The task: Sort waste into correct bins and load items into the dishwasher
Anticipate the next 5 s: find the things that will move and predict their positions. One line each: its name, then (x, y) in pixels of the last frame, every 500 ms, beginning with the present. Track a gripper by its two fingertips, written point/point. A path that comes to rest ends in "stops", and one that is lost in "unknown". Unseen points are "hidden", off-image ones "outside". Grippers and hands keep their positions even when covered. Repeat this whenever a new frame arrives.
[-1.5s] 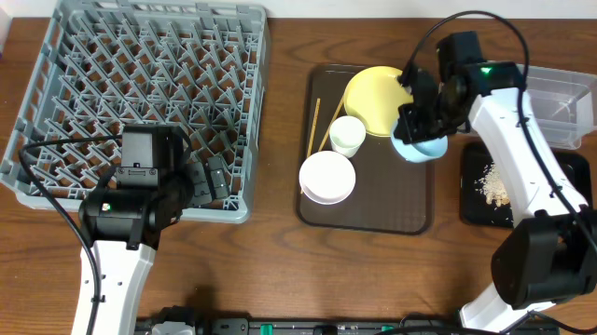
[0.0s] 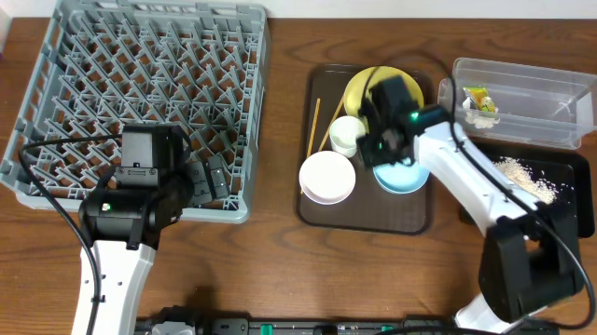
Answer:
white cup: (347, 136) (349, 130) (351, 124) (351, 117) (349, 107) (326, 114) (329, 109) (330, 106) stops
left gripper: (226, 194)/(220, 160) (226, 194)/(220, 160) (226, 194)/(220, 160) (237, 178)/(232, 149) (264, 140)/(261, 123) (301, 109)/(298, 114) (325, 107)/(319, 114) (335, 104)/(327, 114) (339, 98)/(329, 114) (339, 98)/(331, 112) (341, 102)/(334, 112)
right gripper: (371, 163)/(382, 162) (366, 149)/(374, 144) (361, 134)/(366, 126) (359, 119)/(362, 113) (362, 101)/(366, 108) (344, 100)/(347, 108) (346, 95)/(349, 103) (347, 94)/(349, 102) (345, 92)/(348, 100) (343, 93)/(346, 101) (344, 98)/(347, 105)

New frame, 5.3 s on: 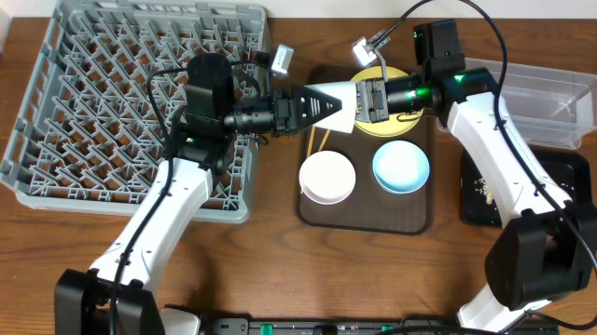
white cup: (331, 105) (327, 104) (288, 100) (202, 124) (168, 142) (159, 152) (163, 154) (165, 155) stops
left gripper: (342, 104)/(336, 112) (339, 105)/(333, 113) (299, 100)/(294, 109) (210, 131)/(205, 118) (179, 151)/(174, 133) (173, 161)/(166, 141) (179, 160)/(170, 141) (182, 160)/(172, 141) (183, 160)/(172, 141) (188, 159)/(176, 138) (199, 159)/(189, 133)
right gripper: (344, 100)/(347, 107) (357, 105)/(362, 110) (382, 117)/(386, 121) (396, 139)/(400, 142) (396, 142)/(400, 145) (395, 142)/(399, 145) (395, 142)/(399, 145) (395, 143)/(400, 146) (396, 144)/(400, 147) stops

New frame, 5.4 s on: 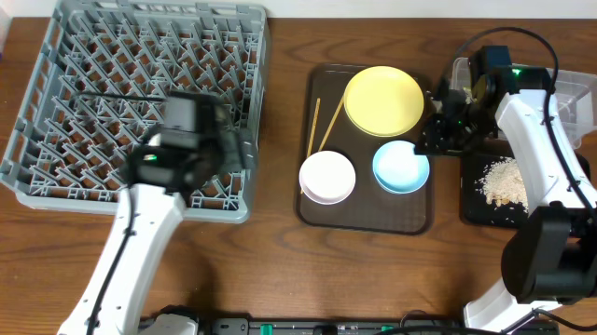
pale pink bowl: (327, 177) (327, 177) (327, 177) (327, 177) (327, 177) (327, 177) (326, 178) (294, 127) (215, 70) (185, 82) (184, 93)
left gripper: (247, 168)/(244, 133) (328, 196)/(335, 165) (341, 204)/(346, 172) (353, 210)/(357, 180) (351, 209)/(353, 182) (351, 206)/(347, 187) (349, 203)/(342, 191) (312, 133)/(306, 123) (226, 64)/(219, 72) (185, 68)/(179, 76) (180, 77)/(175, 85)
right gripper: (415, 151)/(422, 140) (420, 149)/(428, 118) stops

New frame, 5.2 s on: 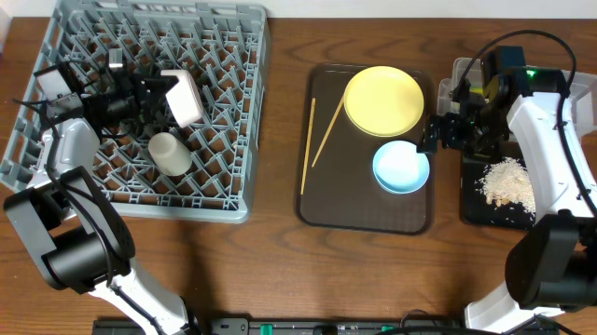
light blue bowl: (401, 167) (401, 167) (401, 167) (401, 167) (401, 167) (401, 167) (401, 167) (401, 167) (400, 167) (391, 169) (380, 169)
pale pink bowl: (183, 98) (171, 101) (172, 106) (176, 111) stops
left gripper: (178, 80)/(173, 88) (151, 77)/(147, 105) (141, 79)/(138, 116) (135, 83)/(133, 126) (185, 92)/(180, 113) (278, 118)/(275, 96) (357, 165)/(363, 131) (403, 202)/(408, 170) (411, 212)/(404, 182) (403, 203)/(397, 183) (396, 197)/(390, 181)
right gripper: (420, 151)/(428, 119) (420, 152)/(428, 120) (420, 152)/(429, 120) (420, 153)/(429, 121) (433, 155)/(442, 123) (456, 159)/(463, 127) (491, 154)/(502, 129) (500, 156)/(514, 130) stops

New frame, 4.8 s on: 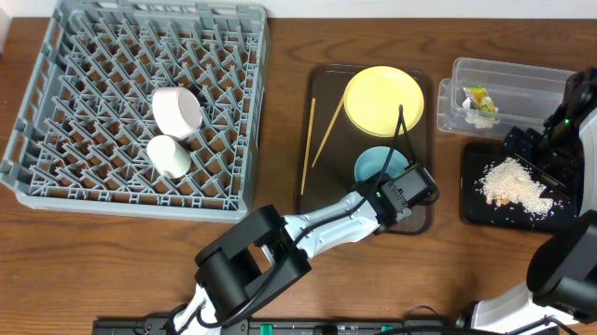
light blue bowl: (382, 172) (376, 165) (373, 160) (373, 160) (373, 160) (370, 162) (366, 164) (363, 165) (357, 161) (341, 144) (276, 73)
left gripper: (396, 201)/(391, 184) (395, 191)/(388, 177) (393, 185)/(385, 173) (393, 184)/(385, 173) (392, 183)/(384, 172) (389, 183)/(380, 173) (386, 184)/(378, 175) (383, 185)/(375, 176) (378, 181)/(370, 171) (363, 162)/(354, 153) (288, 73)/(279, 73)

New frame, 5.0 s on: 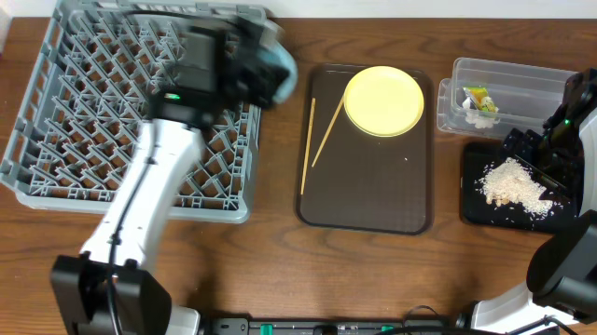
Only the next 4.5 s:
light blue bowl: (276, 73) (210, 23) (203, 33) (196, 42) (191, 47) (192, 46) (194, 45) (195, 45) (190, 47) (180, 56)
left gripper: (288, 73)/(279, 73) (217, 10)/(211, 20) (206, 18)/(200, 27) (194, 25)/(189, 34) (187, 30)/(182, 38) (187, 28)/(183, 37) (189, 26)/(184, 35) (190, 26)/(185, 35) (185, 28)/(180, 39) (163, 31)/(159, 58)

